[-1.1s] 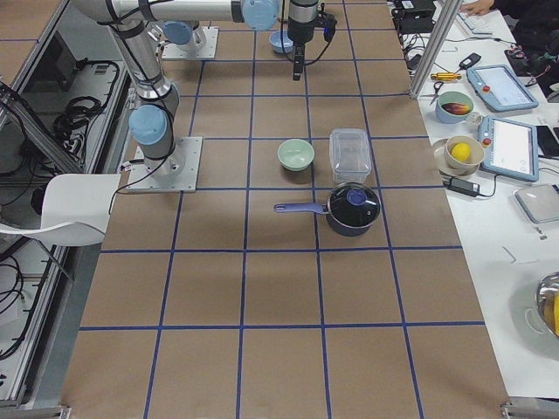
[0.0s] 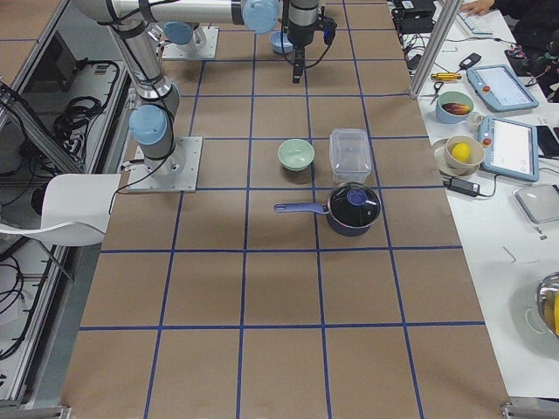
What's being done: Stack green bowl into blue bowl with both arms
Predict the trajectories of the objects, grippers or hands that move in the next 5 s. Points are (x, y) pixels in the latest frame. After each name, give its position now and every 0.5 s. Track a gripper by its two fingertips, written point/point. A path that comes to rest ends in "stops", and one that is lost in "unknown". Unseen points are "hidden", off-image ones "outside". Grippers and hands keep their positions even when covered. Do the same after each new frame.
green bowl: (296, 155) (296, 155) (296, 155) (296, 155) (296, 155) (298, 151) (300, 147) (306, 138) (310, 121) (313, 89) (309, 86)
blue bowl: (283, 42) hidden hidden hidden (301, 66) (303, 77) (304, 87) hidden hidden (304, 89) (304, 89)
left gripper: outside (281, 47)/(281, 43) (285, 51)/(285, 47) (291, 57)/(291, 54) (301, 73)/(301, 71) (304, 77)/(304, 74) (306, 81)/(306, 77) (303, 51)/(303, 47) (301, 30)/(301, 25) outside outside
right gripper: (296, 83)/(298, 79) (302, 125)/(304, 120) (303, 152)/(305, 146) (301, 168)/(303, 161) (298, 177)/(300, 171) (301, 172)/(303, 166) (304, 166)/(306, 161) (310, 158)/(312, 154) (316, 141)/(317, 137) (319, 103)/(321, 99) (316, 95)/(317, 91)

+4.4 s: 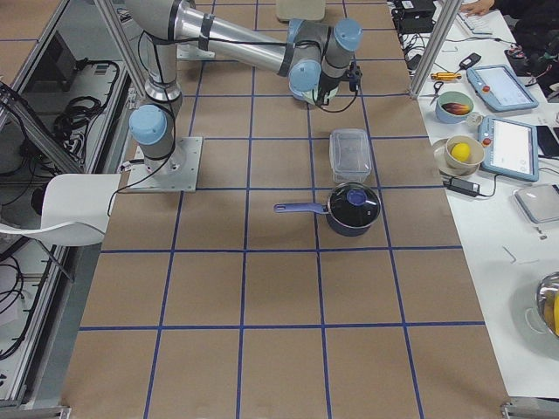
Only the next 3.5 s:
green bowl: (314, 89) (309, 86) (305, 83) stops
right gripper: (320, 104)/(321, 100) (316, 96)/(318, 92) (313, 89)/(315, 84) (311, 86)/(313, 82) (310, 86)/(313, 81) (302, 83)/(305, 78) (294, 80)/(297, 76) (290, 79)/(293, 74)

